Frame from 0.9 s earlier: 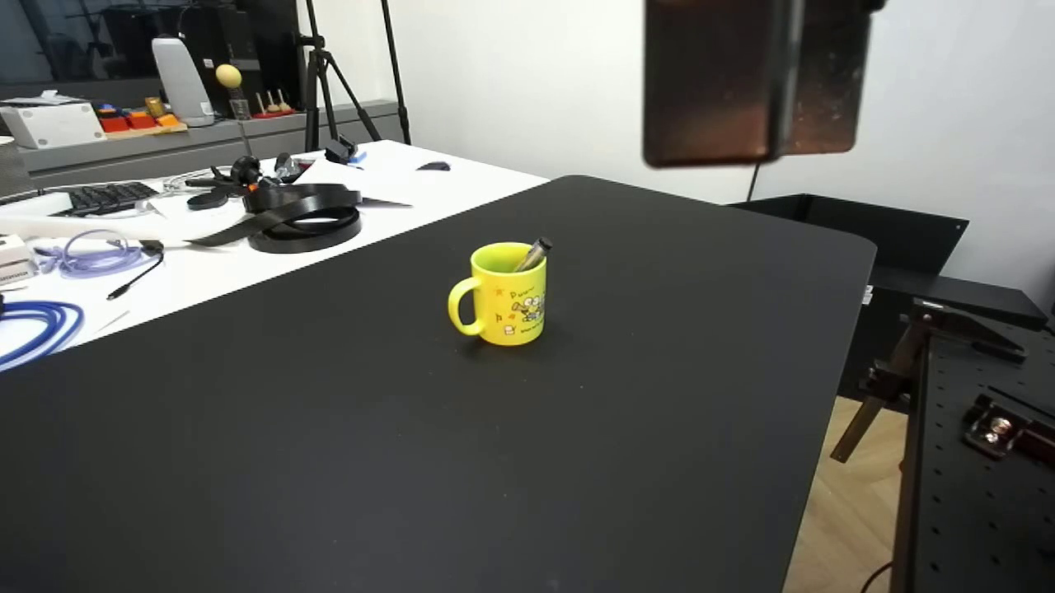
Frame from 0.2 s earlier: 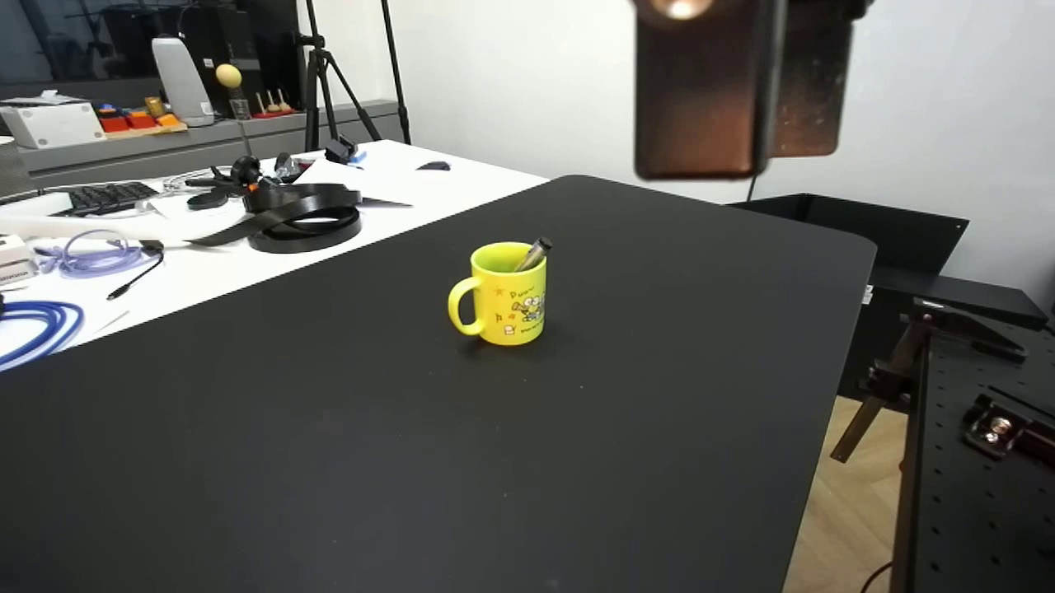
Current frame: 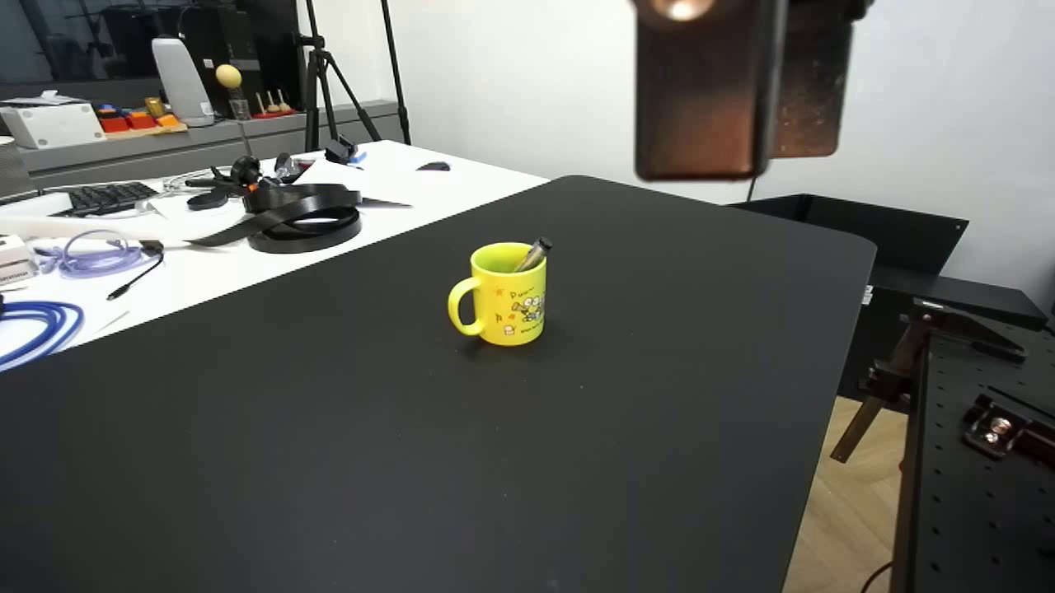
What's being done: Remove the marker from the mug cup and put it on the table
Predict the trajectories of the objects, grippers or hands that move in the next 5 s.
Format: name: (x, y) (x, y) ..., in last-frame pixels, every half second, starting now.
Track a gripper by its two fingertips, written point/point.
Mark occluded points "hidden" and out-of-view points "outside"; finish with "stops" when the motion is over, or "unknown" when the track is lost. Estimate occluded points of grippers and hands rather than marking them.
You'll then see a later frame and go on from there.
black robot gripper: (701, 176)/(791, 155) (618, 141)/(736, 129) (595, 138)/(717, 128) (595, 140)/(715, 127) (576, 124)/(686, 102) (553, 104)/(649, 71) (542, 97)/(620, 61) (523, 148)/(579, 125) (524, 175)/(579, 150) (515, 220)/(567, 195) (506, 251)/(553, 230)

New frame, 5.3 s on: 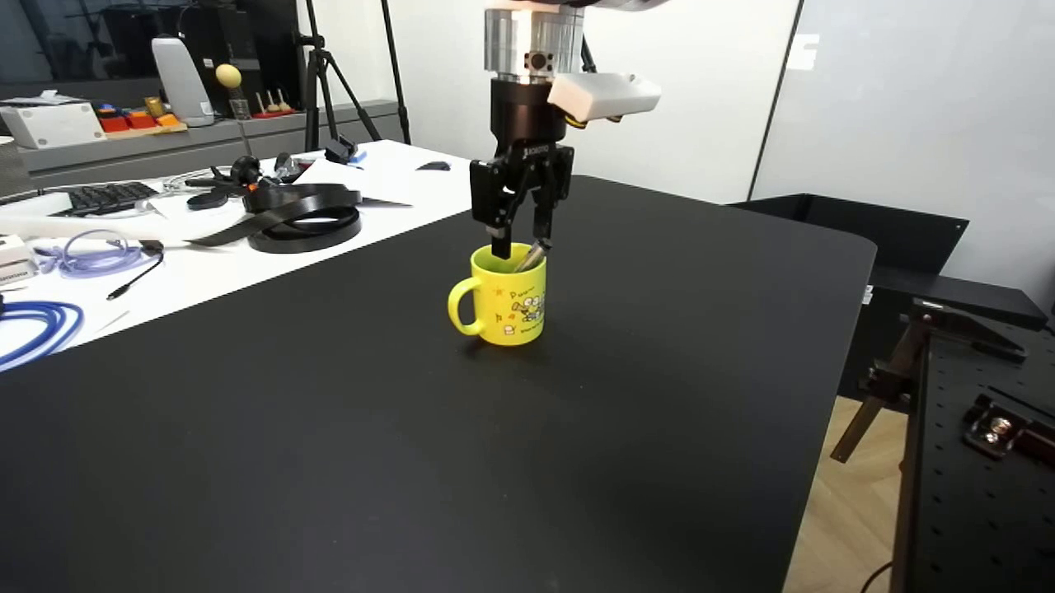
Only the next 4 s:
silver marker with black cap: (514, 280) (519, 278) (524, 277) (512, 236) (470, 224) (437, 229) (446, 277) (454, 324) (462, 366)
black robot gripper: (501, 257)/(541, 244) (523, 255)/(550, 245) (544, 252)/(559, 245) (532, 216)/(545, 210) (495, 202)/(508, 193) (461, 211)/(475, 200) (459, 255)/(477, 236) (456, 300)/(478, 272) (453, 339)/(480, 303)

